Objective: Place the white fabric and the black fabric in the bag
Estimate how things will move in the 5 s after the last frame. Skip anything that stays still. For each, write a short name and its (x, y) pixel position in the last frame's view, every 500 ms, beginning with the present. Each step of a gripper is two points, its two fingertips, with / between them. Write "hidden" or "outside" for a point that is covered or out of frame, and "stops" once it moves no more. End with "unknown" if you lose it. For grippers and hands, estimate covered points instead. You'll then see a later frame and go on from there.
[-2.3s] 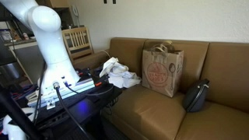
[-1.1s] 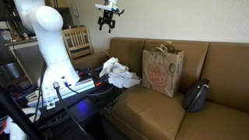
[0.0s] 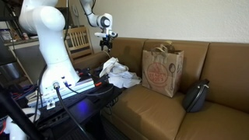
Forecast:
white fabric: (119, 74) (119, 74) (119, 74) (119, 74) (120, 75) (120, 75) (119, 70) (119, 62) (120, 46) (125, 36) (141, 23)
gripper: (109, 52)/(103, 50) (110, 52)/(104, 51) (114, 57)/(108, 56) (115, 59)/(109, 59) (115, 63)/(111, 62) (114, 64)/(113, 64) (116, 57)/(115, 57) (118, 39)/(117, 38) (118, 25)/(117, 25) (125, 13)/(124, 13) outside

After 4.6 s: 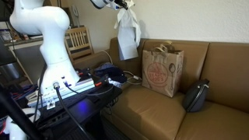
white fabric: (128, 32) (143, 21) (140, 8) (136, 7) (139, 10) (143, 13) (159, 17) (164, 13) (162, 7) (159, 14) (161, 16)
gripper: (127, 8)/(127, 8) outside outside outside outside outside outside outside outside outside outside

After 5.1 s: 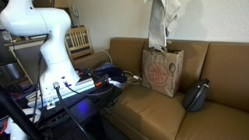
white fabric: (161, 17) (164, 23) (168, 29) (168, 35) (165, 39) (165, 42) (167, 45) (170, 48) (170, 49) stops
gripper: outside outside outside outside (153, 8)/(153, 8) (159, 31)/(159, 31) (163, 36)/(163, 36) (163, 36)/(163, 36) (164, 47)/(165, 43) (156, 45)/(161, 37) (157, 47)/(162, 39)

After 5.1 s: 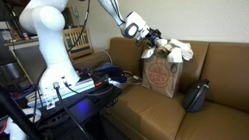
white fabric: (171, 50) (177, 53) (179, 54) (178, 54) stops
gripper: (158, 47)/(162, 40) (171, 52)/(174, 50) (172, 55)/(177, 51) (164, 52)/(173, 48) (150, 59)/(154, 59) (151, 49)/(159, 46) (162, 36)/(169, 30) (174, 43)/(183, 35) (189, 51)/(195, 45) (184, 46)/(192, 35) (176, 43)/(184, 34)

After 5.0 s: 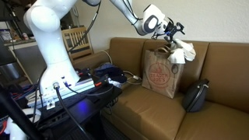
white fabric: (177, 53) (175, 52) (174, 51) (170, 50) (170, 53) (163, 52) (160, 51) (162, 53) (166, 57) (172, 60) (169, 63)
gripper: (176, 43)/(184, 34) (178, 46)/(182, 43) (174, 44)/(174, 44) (160, 34)/(161, 34) (154, 47)/(154, 47) (150, 56)/(150, 56) (146, 47)/(146, 47) (149, 43)/(149, 43) (161, 48)/(161, 48) (173, 62)/(174, 62) (169, 60)/(175, 57)

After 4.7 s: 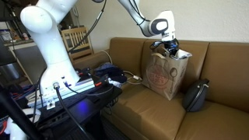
white fabric: (173, 61) (168, 63) hidden hidden hidden hidden hidden hidden hidden hidden hidden
gripper: (172, 65)/(174, 64) (168, 53)/(174, 49) (161, 31)/(167, 24) (145, 36)/(149, 30) (141, 39)/(144, 32) (120, 42)/(122, 36) (109, 51)/(110, 47) (107, 58)/(108, 54) (106, 67)/(107, 63) (110, 69)/(108, 66) (110, 67)/(108, 64)

